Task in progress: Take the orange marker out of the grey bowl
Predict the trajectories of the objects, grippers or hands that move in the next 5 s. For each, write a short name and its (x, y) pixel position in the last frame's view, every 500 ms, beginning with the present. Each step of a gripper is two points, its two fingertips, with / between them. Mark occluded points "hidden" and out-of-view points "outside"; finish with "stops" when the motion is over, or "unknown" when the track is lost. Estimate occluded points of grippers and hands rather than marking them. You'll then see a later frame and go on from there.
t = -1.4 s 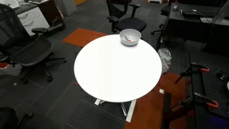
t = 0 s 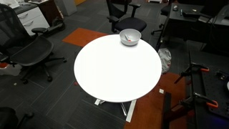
gripper: (208, 14)/(196, 28) (176, 0)/(161, 7) (158, 2)/(143, 6) (147, 8)/(133, 13) (145, 10)/(132, 15) (146, 13)/(133, 18) (145, 18)/(133, 23) (142, 22)/(132, 26) (140, 28)/(130, 33) (137, 32)/(128, 36) (133, 32)/(124, 35)

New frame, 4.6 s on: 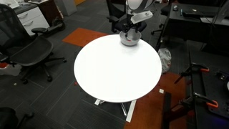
orange-capped marker: (128, 38) (128, 38) (128, 38) (128, 38) (129, 38) (131, 36) (134, 33) (138, 35) (142, 40) (141, 47) (143, 55)
gripper: (136, 32)/(127, 36) (133, 32)/(124, 36) (134, 34)/(125, 37) (132, 37)/(126, 39) (130, 38)/(128, 39) (129, 35)/(127, 35) (131, 31)/(129, 32) (134, 32)/(132, 34) (137, 39)/(136, 41) (136, 45)/(135, 47) (138, 53)/(137, 55)

